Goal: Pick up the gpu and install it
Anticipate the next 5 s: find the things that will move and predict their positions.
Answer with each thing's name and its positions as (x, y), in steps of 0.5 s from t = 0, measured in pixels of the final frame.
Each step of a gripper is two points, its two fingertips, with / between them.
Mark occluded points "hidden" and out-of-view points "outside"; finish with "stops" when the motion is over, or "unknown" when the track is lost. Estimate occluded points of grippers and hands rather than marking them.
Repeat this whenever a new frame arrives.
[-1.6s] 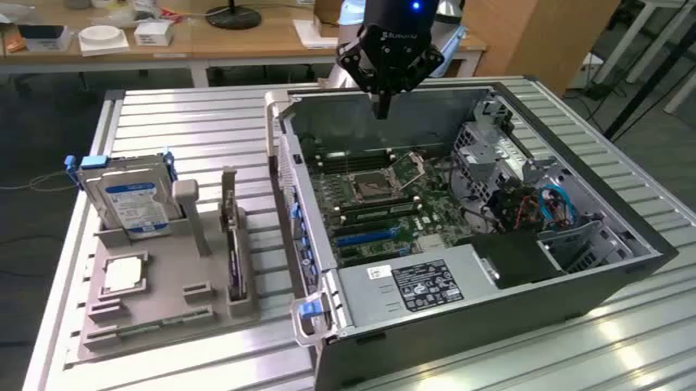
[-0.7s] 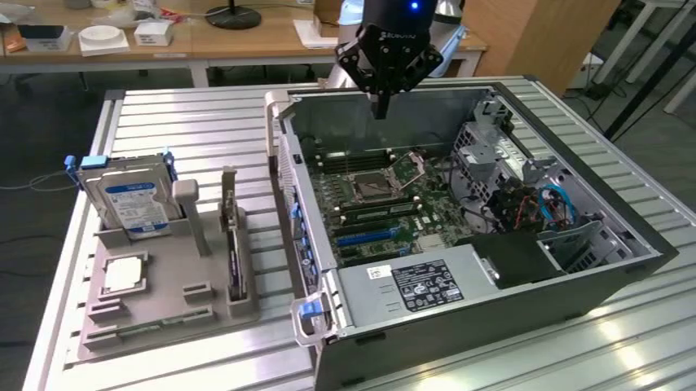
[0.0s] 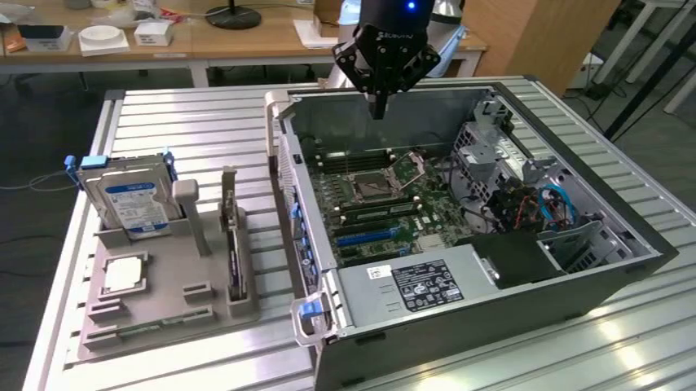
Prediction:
gripper: (376, 116)/(375, 116) (373, 116)/(372, 116) (369, 116)/(369, 116) (365, 117)/(365, 117) (361, 117)/(361, 117) (357, 117)/(357, 117) (354, 117)/(353, 117) (350, 118)/(350, 118) (346, 118)/(346, 118) (342, 118)/(342, 118) (338, 119)/(338, 119)

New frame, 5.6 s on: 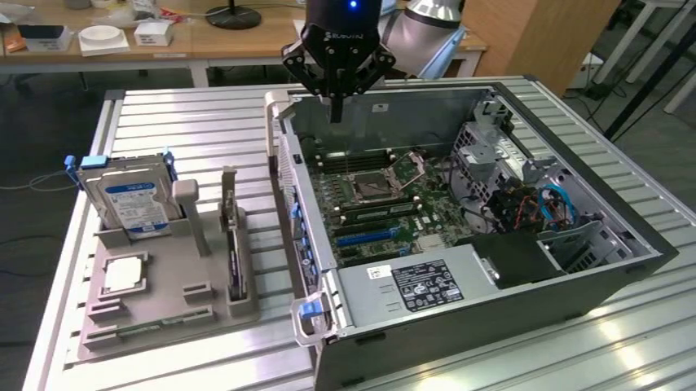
gripper: (334, 119)/(334, 119) (331, 119)/(330, 119) (327, 120)/(326, 120) (323, 120)/(322, 120) (319, 120)/(318, 120) (314, 121)/(314, 121) (310, 121)/(309, 121) (305, 121)/(304, 121) (300, 122)/(299, 122) (295, 122)/(294, 122) (290, 123)/(289, 123)

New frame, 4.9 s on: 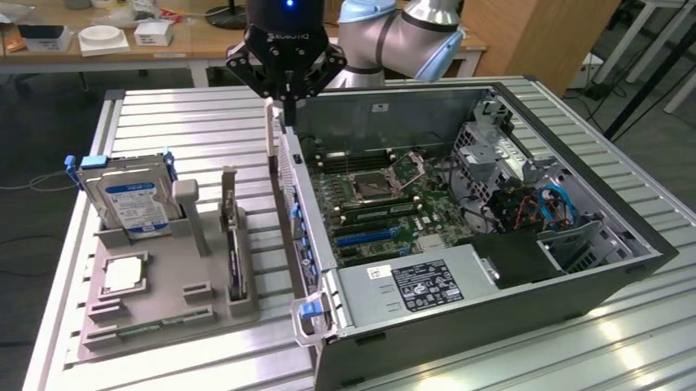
gripper: (291, 122)/(290, 122) (285, 123)/(285, 123) (280, 123)/(279, 123) (275, 124)/(274, 124) (269, 124)/(269, 124) (264, 125)/(263, 125) (258, 125)/(258, 125) (253, 125)/(252, 126) (247, 126)/(246, 126) (242, 126)/(241, 126) (236, 127)/(236, 127)

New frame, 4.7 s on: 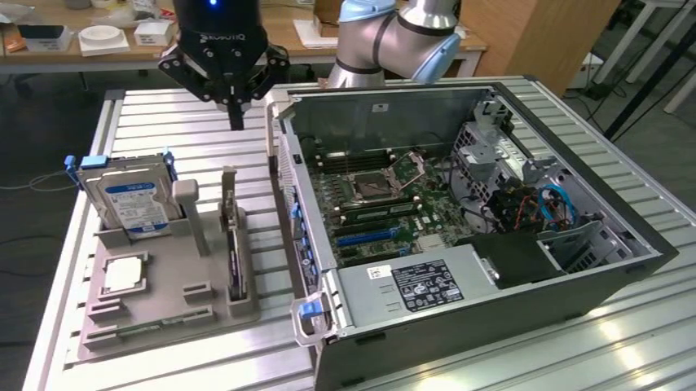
gripper: (239, 126)/(239, 126) (234, 127)/(234, 127) (229, 127)/(229, 127) (225, 128)/(224, 128) (220, 128)/(219, 128) (219, 128)/(218, 128) (219, 128)/(218, 128) (219, 128)/(218, 128) (221, 128)/(215, 128) (230, 127)/(207, 129) (230, 127)/(207, 129)

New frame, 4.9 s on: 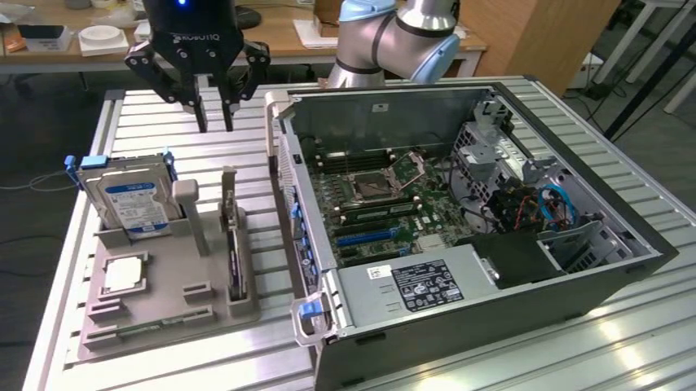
gripper: (230, 127)/(207, 129) (230, 127)/(207, 129) (230, 128)/(207, 129) (230, 129)/(207, 130) (230, 132)/(207, 133) (231, 135)/(208, 136) (232, 139)/(209, 140) (232, 142)/(210, 143) stops

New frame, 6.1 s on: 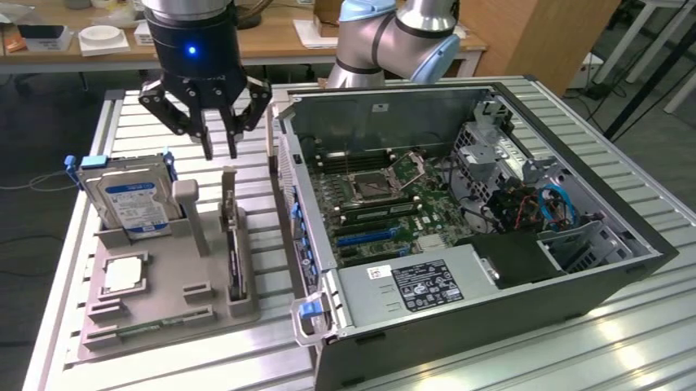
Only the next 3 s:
gripper: (234, 154)/(212, 155) (234, 158)/(213, 159) (235, 160)/(213, 161) (235, 162)/(214, 163) (235, 164)/(214, 166) (236, 166)/(215, 168) (236, 170)/(215, 172)

